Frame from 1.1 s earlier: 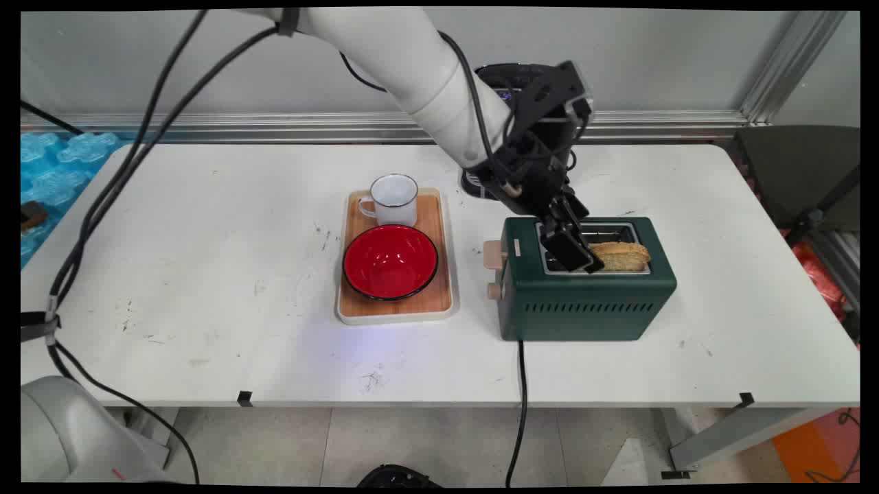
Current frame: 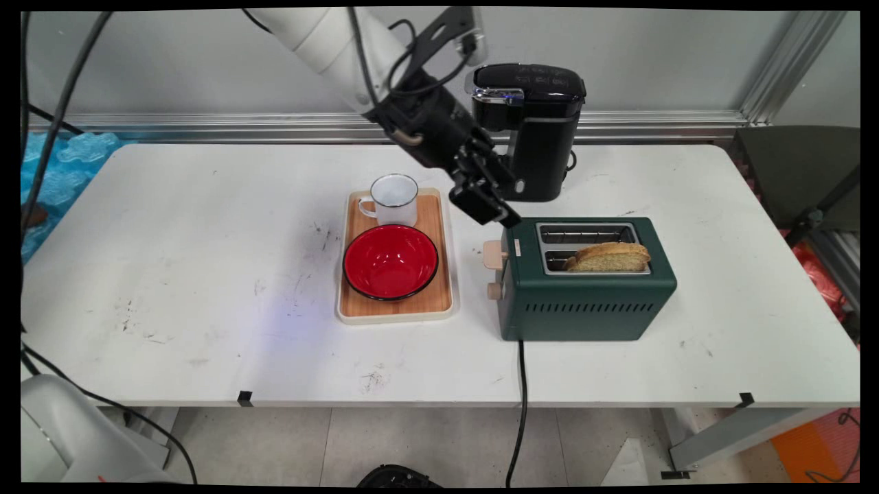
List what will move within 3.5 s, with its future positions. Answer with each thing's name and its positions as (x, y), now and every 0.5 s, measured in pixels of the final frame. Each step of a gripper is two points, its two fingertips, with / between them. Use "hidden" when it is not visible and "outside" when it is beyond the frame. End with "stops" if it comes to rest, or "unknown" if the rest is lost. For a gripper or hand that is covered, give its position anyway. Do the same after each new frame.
robot gripper: (511, 225)/(518, 192) (492, 213)/(501, 206) (496, 214)/(504, 209) (492, 229)/(501, 225) (491, 242)/(499, 237) (491, 251)/(500, 247) (491, 259)/(499, 255) (490, 268)/(499, 263)

